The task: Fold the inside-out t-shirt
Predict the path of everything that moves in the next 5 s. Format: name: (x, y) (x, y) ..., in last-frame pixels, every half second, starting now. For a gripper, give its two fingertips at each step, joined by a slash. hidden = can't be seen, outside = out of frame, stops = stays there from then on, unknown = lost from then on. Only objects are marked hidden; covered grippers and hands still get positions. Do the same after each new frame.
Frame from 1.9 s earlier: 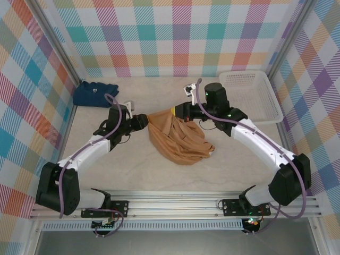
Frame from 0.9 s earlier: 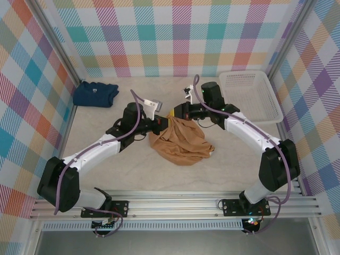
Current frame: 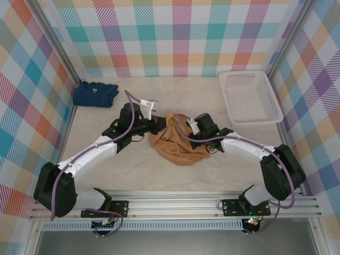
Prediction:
orange t-shirt: (178, 140) (175, 124) (174, 113) (182, 125) (219, 104) (186, 144) stops
robot's left gripper: (167, 120)/(167, 120) (149, 96)/(149, 96) (139, 79)/(140, 79) (161, 104)/(161, 104) (163, 94)/(163, 94) (125, 145)/(133, 143) (139, 139)/(149, 138) (149, 131)/(156, 131) (153, 135)/(153, 135) (151, 129)/(151, 129) (153, 130)/(153, 130)
robot's right gripper: (191, 137)/(191, 137) (207, 90)/(207, 90) (204, 79)/(204, 79) (215, 86)/(215, 86) (233, 49)/(233, 49) (159, 123)/(159, 123) (163, 99)/(165, 99) (173, 133)/(179, 131) (167, 145)/(172, 144) (183, 131)/(183, 131) (181, 145)/(187, 141)

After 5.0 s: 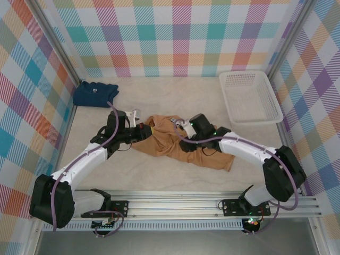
robot's left gripper: (153, 130)/(153, 130) (153, 130)/(153, 130) (147, 130)/(147, 130) (140, 129)/(148, 128) (160, 137)/(168, 139) (167, 129)/(168, 129) (167, 130)/(167, 130) (167, 131)/(167, 131) (159, 131)/(164, 131) (154, 134)/(162, 137) (168, 129)/(170, 130)
robot's right gripper: (182, 144)/(187, 141) (163, 148)/(167, 143) (168, 134)/(168, 134) (168, 126)/(168, 126) (165, 122)/(165, 122) (174, 123)/(177, 124) (168, 140)/(171, 138) (167, 137)/(168, 136) (171, 134)/(171, 133) (169, 123)/(169, 123) (167, 124)/(167, 124)

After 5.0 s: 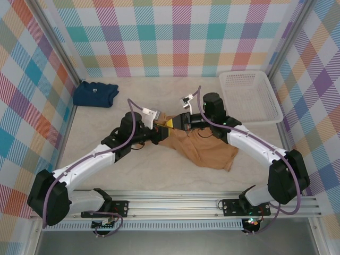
orange t-shirt: (192, 141) (190, 142) (189, 142) (188, 142) (188, 143) (188, 143) (187, 144) (187, 144) stops
robot's left gripper: (169, 129)/(170, 130) (167, 136)/(167, 136) (167, 137)/(167, 137) (160, 148)/(163, 150) (157, 133)/(166, 139) (166, 135)/(171, 139) (172, 134)/(172, 134) (173, 136)/(173, 136) (164, 132)/(166, 133) (155, 134)/(163, 137) (167, 144)/(170, 147)
robot's right gripper: (167, 124)/(167, 124) (179, 126)/(183, 124) (172, 134)/(174, 133) (178, 128)/(178, 128) (179, 133)/(179, 133) (179, 136)/(179, 136) (180, 138)/(183, 136) (176, 140)/(181, 136) (176, 142)/(176, 142) stops

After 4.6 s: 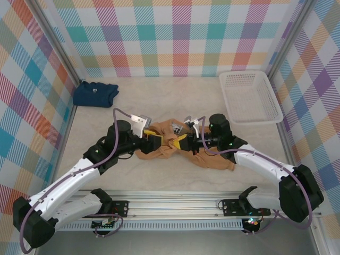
robot's left gripper: (155, 134)/(163, 138) (167, 144)/(171, 147) (173, 144)/(174, 145) (170, 140)/(170, 140) (169, 135)/(169, 136) (161, 132)/(167, 136) (164, 145)/(174, 146) (179, 150)/(179, 150) (167, 133)/(167, 133) (167, 135)/(167, 135) (168, 138)/(168, 138)
robot's right gripper: (174, 143)/(174, 143) (175, 143)/(175, 143) (175, 143)/(175, 143) (177, 136)/(179, 134) (172, 143)/(178, 135) (177, 144)/(178, 144) (182, 157)/(182, 157) (188, 157)/(188, 156) (181, 153)/(188, 144) (172, 143)/(177, 135) (173, 151)/(178, 142)

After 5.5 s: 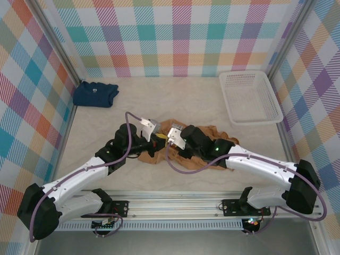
robot's left gripper: (168, 139)/(168, 139) (165, 136)/(165, 136) (158, 138)/(165, 143) (172, 142)/(172, 142) (174, 138)/(174, 138) (156, 136)/(163, 137) (159, 142)/(167, 146) (171, 141)/(171, 141) stops
robot's right gripper: (177, 144)/(179, 140) (182, 140)/(182, 140) (178, 139)/(178, 139) (178, 139)/(178, 139) (179, 144)/(183, 140) (176, 144)/(176, 144) (172, 142)/(172, 142) (183, 138)/(183, 137) (185, 145)/(190, 139) (174, 151)/(177, 145) (174, 145)/(174, 145)

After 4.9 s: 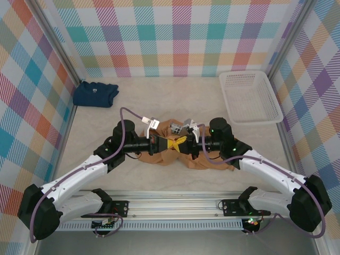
orange t-shirt: (187, 147) (186, 147) (186, 147) (186, 147) (186, 147) (184, 149) (184, 149) (183, 148) (182, 143) (180, 137) (180, 135)
robot's left gripper: (172, 142)/(172, 142) (167, 142)/(170, 144) (168, 144)/(173, 148) (168, 143)/(168, 143) (162, 142)/(162, 142) (134, 140)/(149, 138) (160, 119)/(173, 121) (164, 127)/(165, 127) (163, 100)/(163, 100) (155, 143)/(167, 147) (180, 146)/(187, 152)
robot's right gripper: (173, 145)/(174, 145) (176, 145)/(176, 145) (171, 139)/(171, 139) (180, 140)/(182, 136) (177, 152)/(177, 152) (183, 144)/(189, 142) (190, 128)/(200, 127) (195, 127)/(195, 127) (206, 93)/(206, 93) (196, 140)/(203, 139) (204, 133)/(214, 135)

